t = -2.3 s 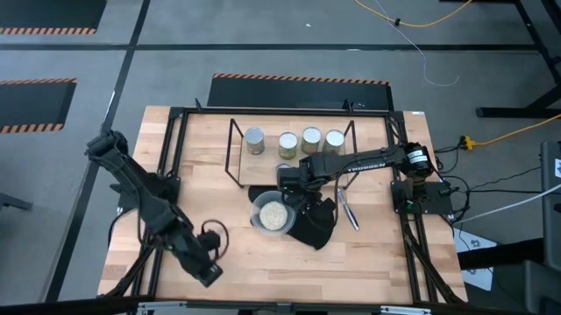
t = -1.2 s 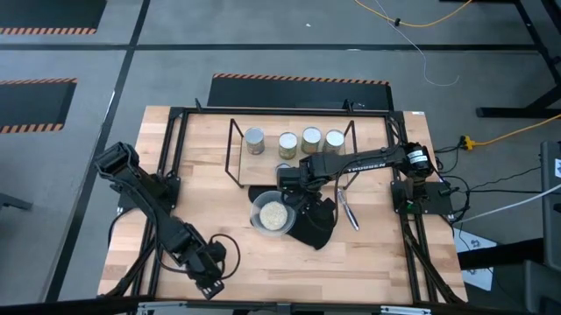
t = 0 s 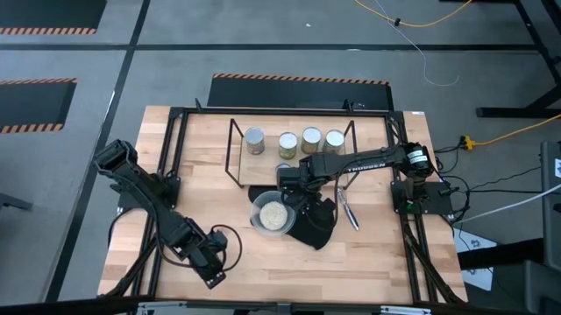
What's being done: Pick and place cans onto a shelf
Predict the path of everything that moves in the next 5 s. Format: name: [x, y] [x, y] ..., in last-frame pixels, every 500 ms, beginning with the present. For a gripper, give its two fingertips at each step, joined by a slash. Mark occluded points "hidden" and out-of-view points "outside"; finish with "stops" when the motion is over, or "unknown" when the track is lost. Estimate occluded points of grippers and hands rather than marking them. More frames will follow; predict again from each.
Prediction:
red-labelled can: hidden hidden hidden hidden hidden [258, 233] [256, 209] [255, 185] [254, 166] stops
robot's left gripper: [209, 267]/[212, 273] [207, 267]/[210, 273] [206, 270]/[209, 275] [210, 271]/[210, 271] [221, 273]/[221, 273] [250, 243]/[250, 243] [259, 188]/[259, 188] [257, 169]/[257, 169] [251, 177]/[251, 177] [256, 177]/[256, 177] [256, 177]/[256, 177]
robot's right gripper: [305, 203]/[303, 201] [305, 207]/[304, 205] [305, 207]/[304, 205] [322, 208]/[320, 206] [340, 206]/[339, 203] stops

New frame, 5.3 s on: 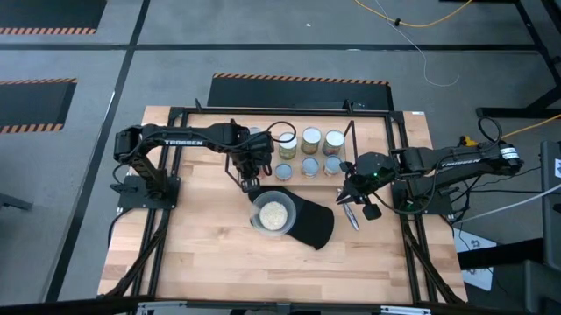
robot's left gripper: [256, 176]/[256, 177] [257, 172]/[257, 174] [258, 172]/[258, 174] [274, 163]/[274, 166] [274, 146]/[274, 149] [229, 160]/[229, 163] [222, 173]/[221, 176] [214, 175]/[213, 178] [220, 180]/[220, 183] [224, 176]/[224, 179] [225, 163]/[225, 166]

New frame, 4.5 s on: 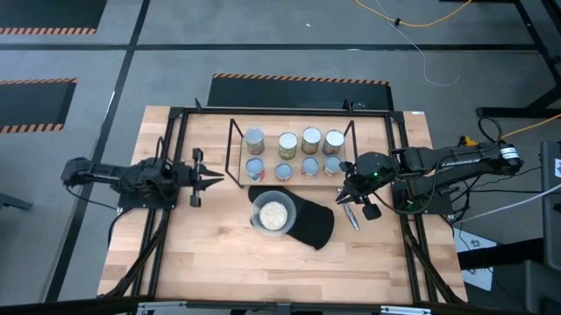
robot's left gripper: [224, 176]/[224, 179] [225, 163]/[225, 166] [225, 163]/[226, 165] [226, 166]/[226, 168] [226, 173]/[226, 175] stops
robot's right gripper: [338, 204]/[336, 202] [337, 204]/[336, 202] [337, 204]/[336, 202] [336, 204]/[334, 201] [348, 199]/[346, 196] [357, 196]/[356, 193] [361, 192]/[360, 189] [373, 189]/[372, 186] [371, 187]/[370, 184] [369, 191]/[368, 188] [358, 186]/[357, 183]

